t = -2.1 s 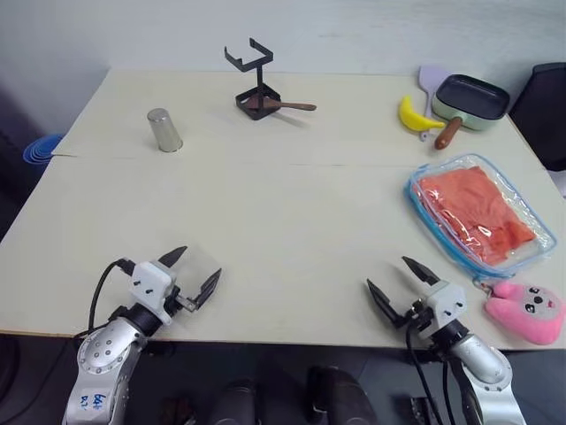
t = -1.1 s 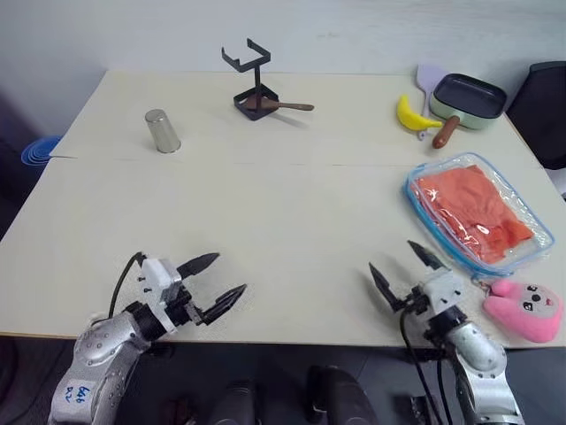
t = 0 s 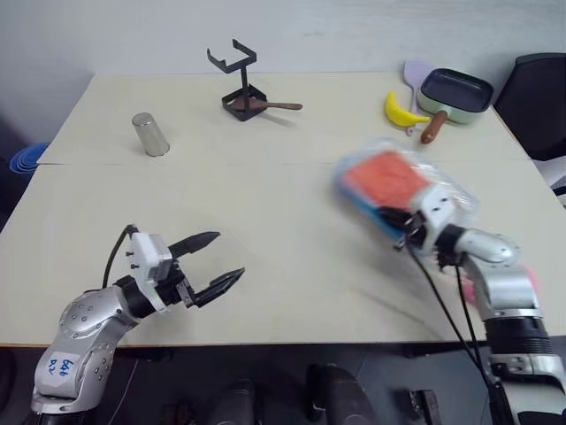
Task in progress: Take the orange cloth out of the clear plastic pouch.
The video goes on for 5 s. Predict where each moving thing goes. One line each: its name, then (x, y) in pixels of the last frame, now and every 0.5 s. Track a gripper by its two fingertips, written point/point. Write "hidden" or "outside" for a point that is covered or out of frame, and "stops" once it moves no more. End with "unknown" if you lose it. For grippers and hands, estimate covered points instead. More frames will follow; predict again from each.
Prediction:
clear plastic pouch with blue trim: (405, 197) (317, 213) (323, 215) stops
orange cloth: (397, 190) (311, 213) stops
pink plush keychain: (500, 288) (444, 267) (444, 274) (435, 279) (424, 285) (452, 277) (441, 266) (376, 274) (336, 285) (336, 298) (339, 301)
left gripper: (220, 233)/(245, 268) (188, 247)/(215, 282) (206, 246)/(228, 285) (224, 246)/(243, 287) (239, 241)/(257, 282) (238, 240)/(256, 280) (250, 240)/(267, 282) (249, 243)/(266, 284) (261, 249)/(275, 294) (289, 264)/(297, 301) (326, 279)/(329, 299)
right gripper: (374, 211)/(378, 207) (318, 247)/(320, 243) (367, 257)/(377, 225) (381, 275)/(389, 253) (349, 284)/(350, 281) (424, 268)/(434, 242) (434, 284)/(443, 259) (385, 273)/(392, 261) (371, 280)/(372, 259) (377, 277)/(374, 254) (355, 259)/(352, 245)

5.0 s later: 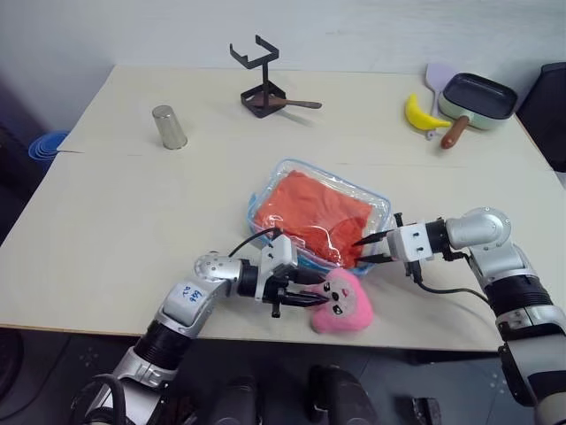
clear plastic pouch with blue trim: (319, 218) (319, 218) (317, 217) (322, 213) (326, 211) (330, 213) (334, 215) (338, 213) (345, 206) (351, 209) (351, 215)
orange cloth: (314, 217) (314, 217) (311, 216) (316, 213) (320, 211) (324, 213) (328, 215) (332, 213) (338, 206) (343, 210) (344, 216)
pink plush keychain: (339, 301) (338, 300) (326, 296) (306, 283) (283, 269) (265, 257) (247, 246) (242, 241) (250, 245) (254, 250) (253, 251)
left gripper: (326, 279)/(329, 299) (326, 284)/(326, 289) (315, 282)/(315, 286) (292, 273)/(292, 276) (276, 260)/(276, 267) (280, 244)/(277, 262) (283, 229)/(279, 256) (299, 231)/(296, 255) (310, 225)/(309, 237) (318, 231)/(318, 239) (319, 234)/(317, 250)
right gripper: (355, 259)/(352, 245) (387, 272)/(385, 252) (368, 274)/(363, 233) (369, 258)/(367, 242) (376, 260)/(376, 250) (384, 287)/(384, 260) (391, 314)/(393, 270) (379, 330)/(384, 280) (369, 333)/(378, 284) (363, 315)/(380, 272) (383, 310)/(406, 271)

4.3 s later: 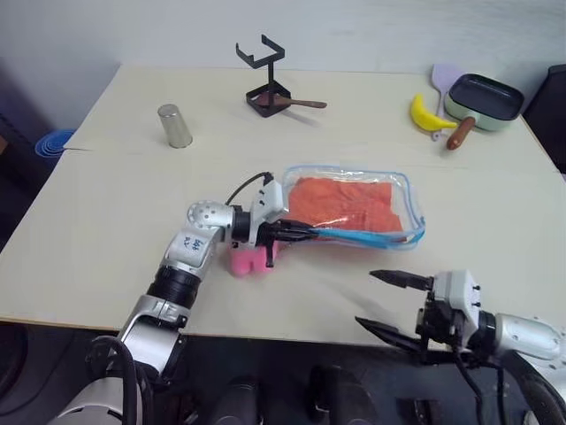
clear plastic pouch with blue trim: (351, 207) (351, 213) (351, 219) (353, 223) (350, 220) (353, 220) (351, 220) (352, 219) (354, 218) (351, 216) (348, 215)
orange cloth: (343, 208) (344, 213) (344, 219) (346, 223) (344, 220) (347, 220) (345, 220) (346, 220) (347, 219) (344, 218) (340, 217)
left gripper: (317, 229)/(318, 235) (318, 233)/(317, 245) (319, 236)/(316, 256) (325, 239)/(320, 263) (325, 238)/(325, 242) (328, 236)/(328, 239) (320, 238)/(317, 267) (326, 235)/(324, 252) (332, 232)/(332, 238) stops
right gripper: (355, 317)/(370, 273) (375, 312)/(396, 272) (396, 307)/(422, 271) (412, 302)/(444, 268) (388, 313)/(414, 274) (333, 299)/(353, 262) (401, 322)/(426, 284) (370, 296)/(396, 263) (339, 269)/(366, 242) (330, 260)/(361, 232) (325, 256)/(361, 226)

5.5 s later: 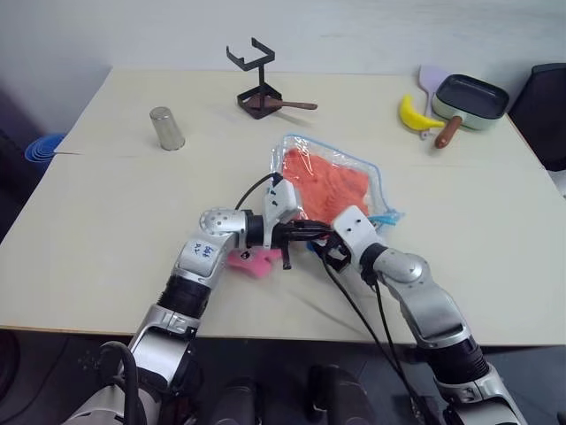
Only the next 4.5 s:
clear plastic pouch with blue trim: (329, 192) (342, 208) (339, 207) (340, 208) (345, 209) (349, 213) (340, 216) (336, 217) (334, 216) (331, 215)
orange cloth: (323, 193) (335, 210) (335, 209) (335, 211) (338, 216) (374, 210) (452, 185) (529, 164) (497, 224) (482, 248)
left gripper: (334, 228)/(334, 232) (337, 228)/(337, 232) (334, 225)/(334, 229) (332, 220)/(332, 223) (330, 212)/(330, 215) (325, 209)/(325, 212) (314, 212)/(314, 215) (303, 219)/(304, 225) (281, 219)/(286, 240) (233, 237)/(239, 264)
right gripper: (309, 239)/(334, 212) (334, 236)/(345, 221) (320, 230)/(339, 207) (320, 229)/(338, 205) (339, 235)/(348, 222) (388, 230)/(391, 222) (474, 191)/(477, 184) outside (493, 302)/(522, 265) (499, 298)/(526, 257)

